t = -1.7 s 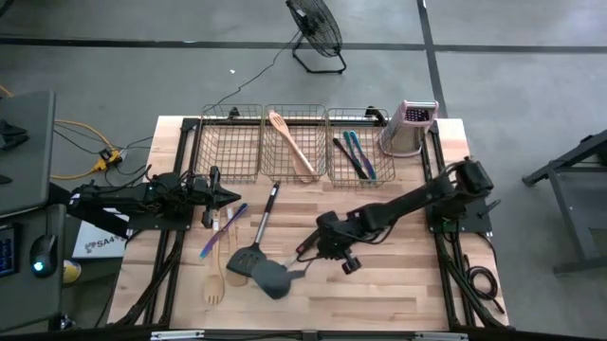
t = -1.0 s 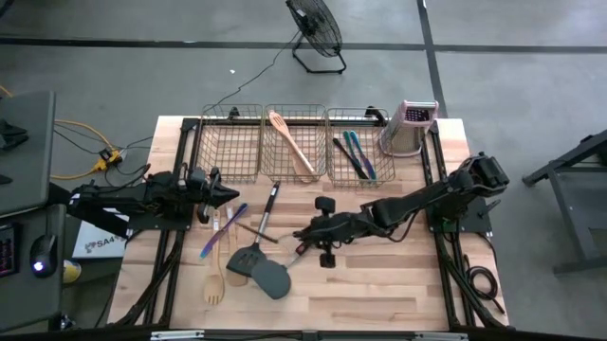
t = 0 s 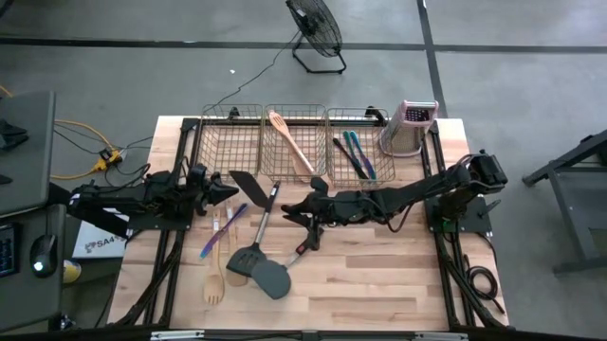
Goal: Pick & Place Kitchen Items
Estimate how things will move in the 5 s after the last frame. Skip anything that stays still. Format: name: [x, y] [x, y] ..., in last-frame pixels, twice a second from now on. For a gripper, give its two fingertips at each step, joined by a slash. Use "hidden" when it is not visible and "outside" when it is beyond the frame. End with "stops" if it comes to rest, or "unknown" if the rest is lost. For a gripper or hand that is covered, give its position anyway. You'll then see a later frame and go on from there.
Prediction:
black spatula with black handle: [268, 201] [268, 180] [267, 166] [267, 164] [267, 165] [268, 166] [270, 166] [271, 166] [271, 166] [269, 163] [256, 151]
robot's left gripper: [239, 192]/[239, 192] [238, 178]/[235, 185] [253, 165]/[251, 177] [281, 169]/[279, 183] [287, 172]/[286, 184] [287, 177]/[287, 180] [287, 180]/[287, 180] [287, 179]/[287, 179] [287, 179]/[287, 179] [286, 178]/[286, 178] [272, 162]/[272, 162]
robot's right gripper: [284, 215]/[284, 212] [280, 202]/[280, 199] [274, 191]/[275, 189] [274, 190]/[274, 187] [273, 191]/[274, 189] [274, 192]/[274, 190] [273, 197]/[274, 192] [273, 199]/[274, 193] [273, 203]/[276, 191] [274, 204]/[276, 192] [285, 204]/[289, 191]

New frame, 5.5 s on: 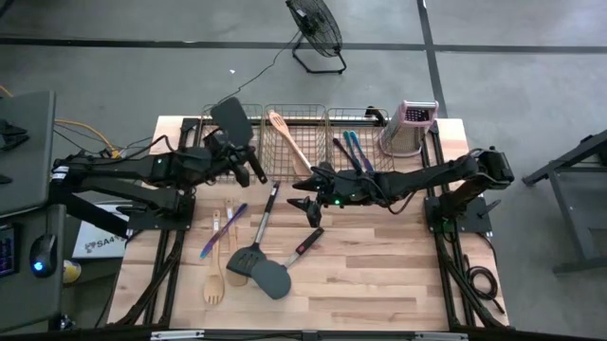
black spatula with black handle: [240, 138] [230, 133] [225, 126] [226, 127] [231, 133] [232, 137] [233, 141] stops
robot's left gripper: [254, 146]/[254, 146] [241, 141]/[241, 141] [237, 134]/[237, 134] [233, 128]/[233, 128] [237, 134]/[237, 134] [240, 143]/[240, 143] [240, 149]/[240, 149] [240, 149]/[240, 149] [238, 150]/[243, 149] [232, 140]/[240, 139] [226, 130]/[235, 131]
robot's right gripper: [288, 200]/[293, 188] [288, 200]/[293, 188] [289, 199]/[293, 187] [289, 200]/[294, 187] [291, 201]/[296, 189] [292, 190]/[297, 179] stops

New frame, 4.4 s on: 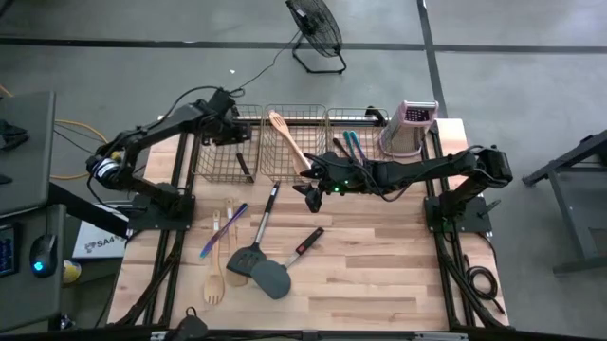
robot's left gripper: [235, 141]/[243, 141] [227, 131]/[235, 132] [226, 139]/[235, 142] [235, 157]/[242, 161] [234, 171]/[242, 176] [224, 197]/[231, 203] [223, 221]/[229, 228] [222, 225]/[227, 232] stops

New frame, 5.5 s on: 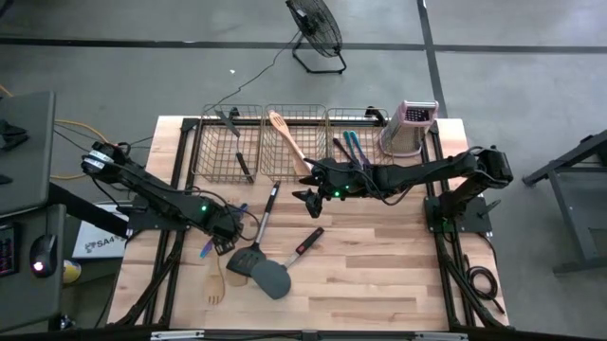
iridescent purple table knife: [223, 230] [223, 230] [224, 231] [225, 232] [225, 233] [222, 232] [230, 229] [246, 218] [268, 203] [289, 189] [298, 183]
robot's left gripper: [221, 226]/[225, 235] [224, 227]/[228, 235] [223, 227]/[227, 235] [224, 230]/[225, 232] [224, 230]/[225, 232] [222, 229]/[223, 231] [230, 228]/[231, 230] [249, 216]/[250, 219] [273, 202]/[274, 205] [292, 185]/[292, 188] [298, 182]/[299, 185]
robot's right gripper: [293, 193]/[299, 182] [293, 193]/[299, 182] [293, 193]/[299, 182] [293, 193]/[299, 182] [293, 193]/[299, 183] [293, 193]/[299, 183] [293, 194]/[299, 183] [318, 206]/[324, 195] [326, 206]/[330, 194] [316, 204]/[317, 190] [311, 189]/[313, 174]

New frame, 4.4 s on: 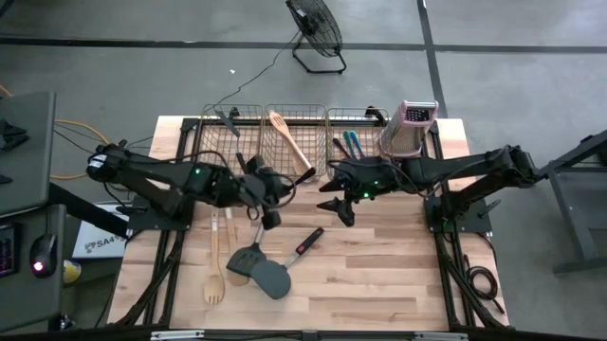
iridescent purple table knife: [287, 190] [297, 184] [306, 178] [313, 173] [313, 173] [314, 173] [314, 173] [315, 173] [321, 167] [335, 153] [348, 145]
robot's left gripper: [289, 187]/[290, 189] [298, 182]/[298, 185] [304, 177]/[305, 180] [312, 175]/[312, 178] [312, 175]/[312, 179] [312, 176]/[313, 179] [312, 177]/[312, 180] [311, 175]/[313, 183] [308, 172]/[310, 181] stops
robot's right gripper: [318, 205]/[319, 192] [311, 193]/[312, 179] [310, 181]/[310, 165] [311, 174]/[310, 157] [311, 170]/[311, 161] [311, 166]/[311, 163] [311, 167]/[311, 164] [311, 167]/[311, 164] [311, 164]/[311, 162] [330, 138]/[330, 136] [339, 121]/[340, 120]

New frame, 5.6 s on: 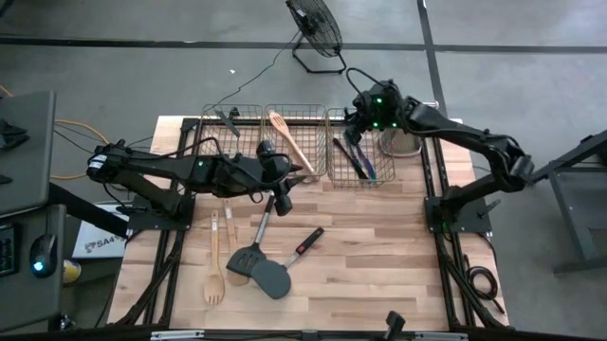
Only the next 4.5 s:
robot's left gripper: [302, 166]/[305, 175] [299, 165]/[303, 173] [299, 163]/[303, 171] [298, 162]/[302, 170] [298, 162]/[302, 170] [298, 162]/[302, 170] [297, 162]/[301, 170] [296, 163]/[300, 171] [292, 164]/[297, 172] [283, 168]/[287, 175]
robot's right gripper: [342, 121]/[343, 119] [343, 130]/[344, 129] [346, 136]/[348, 135] [347, 135]/[349, 134] [348, 141]/[349, 140] [345, 143]/[347, 142] [345, 143]/[346, 142] [341, 144]/[347, 141] [340, 138]/[348, 133] [341, 137]/[349, 132]

